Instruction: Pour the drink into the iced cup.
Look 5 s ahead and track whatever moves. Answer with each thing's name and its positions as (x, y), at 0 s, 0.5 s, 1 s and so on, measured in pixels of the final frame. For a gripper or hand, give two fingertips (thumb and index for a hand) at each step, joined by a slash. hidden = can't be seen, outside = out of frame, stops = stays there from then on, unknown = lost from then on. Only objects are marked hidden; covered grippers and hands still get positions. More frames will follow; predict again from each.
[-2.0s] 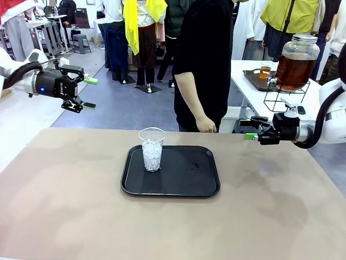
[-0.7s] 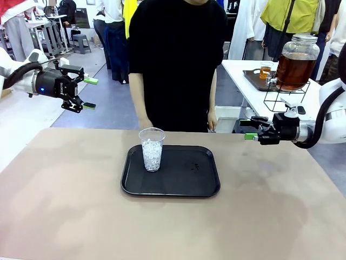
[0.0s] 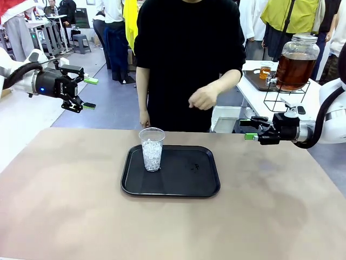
hand on the left: (149, 125)/(145, 127) (141, 127)/(138, 129) (137, 127)/(134, 129) (137, 127)/(133, 129) (139, 127)/(134, 129) (141, 127)/(136, 129) (142, 127)/(137, 129) (143, 127)/(138, 129) (144, 127)/(139, 129) stops
hand on the right: (191, 103)/(190, 107) (165, 115)/(157, 129) (163, 116)/(154, 130) (162, 118)/(153, 132) (163, 118)/(154, 132) (165, 116)/(156, 131) stops
robot's left gripper: (97, 84)/(95, 106) (97, 84)/(95, 106) (97, 84)/(95, 106) (97, 84)/(95, 106) (97, 87)/(97, 100) (97, 94)/(99, 100) (97, 94)/(98, 99) (100, 106)/(103, 97) (106, 121)/(110, 109) (105, 119)/(110, 107) (109, 125)/(113, 113)

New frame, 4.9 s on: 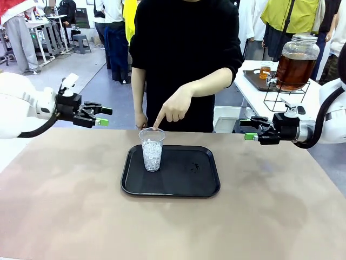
hand on the right: (163, 115)/(154, 129) (164, 114)/(155, 129) (164, 114)/(155, 129) (163, 114)/(154, 129) (163, 114)/(154, 129) (168, 112)/(157, 125) (199, 120)/(198, 125) (215, 127)/(218, 129) (214, 130)/(216, 132) stops
robot's left gripper: (108, 123)/(112, 112) (117, 135)/(120, 121) (122, 144)/(126, 130) (128, 150)/(131, 136) (133, 154)/(136, 141) (139, 155)/(142, 141) (143, 156)/(145, 143) (146, 158)/(149, 144) (150, 159)/(153, 145) (154, 160)/(157, 146) (157, 160)/(160, 148)

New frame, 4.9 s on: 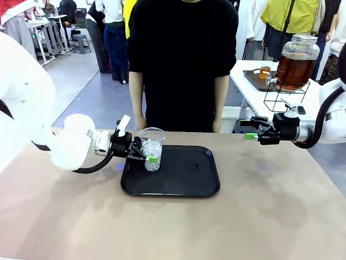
clear plastic cup with ice: (152, 149) (153, 146) (155, 137) (158, 121) (161, 105) stops
hand on the left: (145, 128)/(142, 131) (144, 129)/(140, 132) (142, 130)/(139, 132) (143, 129)/(139, 131) (144, 128)/(140, 131) (145, 128)/(141, 130) (146, 128)/(142, 130) (140, 128)/(136, 130) (137, 128)/(132, 129) stops
hand on the right: (213, 130)/(216, 132) (211, 131)/(214, 134) (210, 132)/(212, 134) (206, 130)/(209, 133) (203, 128)/(205, 132) (176, 100)/(187, 106) (162, 83)/(173, 93) (160, 86)/(165, 96) (158, 87)/(162, 97) stops
robot's left gripper: (157, 161)/(159, 147) (158, 159)/(160, 148) (162, 143)/(163, 132) (167, 116)/(167, 108) (168, 113)/(168, 105) stops

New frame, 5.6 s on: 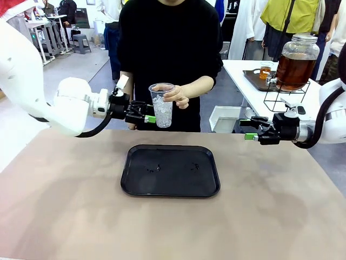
clear plastic cup with ice: (162, 105) (165, 106) (168, 106) (174, 105) (209, 97) (242, 94) (252, 96) (256, 94) (258, 93) (260, 93) (261, 93)
hand on the left: (136, 128)/(132, 129) (137, 128)/(133, 130) (138, 128)/(135, 131) (138, 129)/(135, 132) (156, 131)/(152, 134) (189, 132)/(185, 134) (240, 102)/(238, 107) (253, 85)/(251, 90) (262, 73)/(262, 80) (268, 72)/(268, 73) (271, 72)/(274, 70)
hand on the right: (159, 87)/(163, 96) (162, 88)/(167, 96) (164, 88)/(169, 96) (171, 88)/(176, 96) (203, 85)/(216, 88) (238, 87)/(252, 84) (252, 87)/(263, 86) (256, 84)/(267, 83) (257, 83)/(268, 82) stops
robot's left gripper: (156, 120)/(157, 109) (123, 130)/(126, 117) (109, 138)/(113, 124) stops

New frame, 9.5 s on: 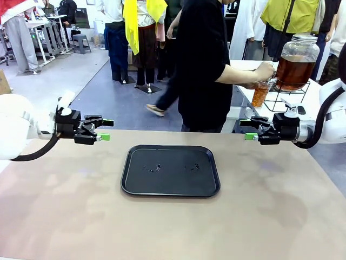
clear plastic cup with ice: (261, 93) (260, 93) (256, 94) (252, 96) (247, 90) (252, 72) (270, 71) (273, 73) stops
hand on the left: (271, 73)/(274, 70) (271, 72)/(275, 70) (272, 72)/(275, 70) (272, 72)/(276, 70) (267, 74)/(270, 76) (254, 89)/(255, 94) (237, 110)/(235, 115) (223, 124)/(220, 127) (214, 132)/(209, 134) (210, 133)/(206, 135) (206, 134)/(202, 136)
hand on the right: (258, 84)/(268, 82) (256, 85)/(268, 83) (253, 86)/(264, 84) (250, 88)/(261, 85) (244, 84)/(254, 81) (250, 65)/(260, 64) (269, 65)/(278, 61) (272, 67)/(279, 63) (274, 68)/(279, 64) outside outside

